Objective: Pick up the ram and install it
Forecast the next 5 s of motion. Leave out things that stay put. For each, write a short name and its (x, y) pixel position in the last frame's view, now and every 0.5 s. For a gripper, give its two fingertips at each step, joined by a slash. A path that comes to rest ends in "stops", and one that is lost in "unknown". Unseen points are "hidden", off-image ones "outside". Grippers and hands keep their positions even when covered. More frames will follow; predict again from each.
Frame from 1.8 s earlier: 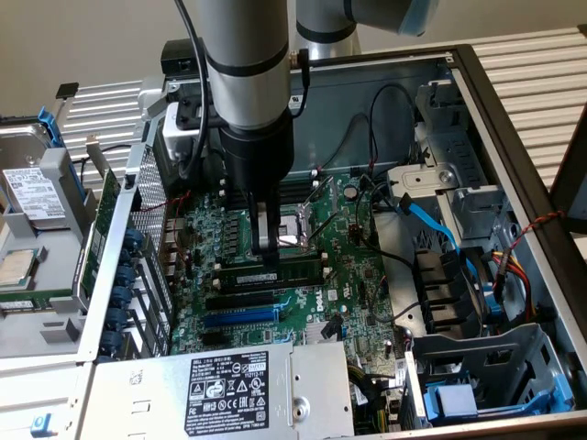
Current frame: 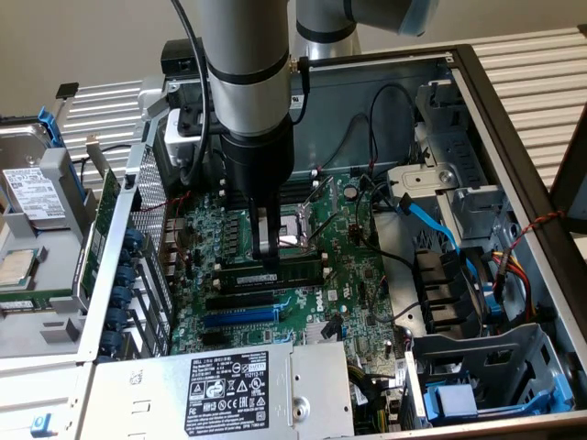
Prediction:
black gripper: (271, 270)/(271, 267) (271, 271)/(271, 267) (271, 271)/(271, 268) (271, 272)/(271, 268) (271, 273)/(271, 269) (271, 269)/(271, 266) (270, 265)/(270, 261) (269, 260)/(269, 257) stops

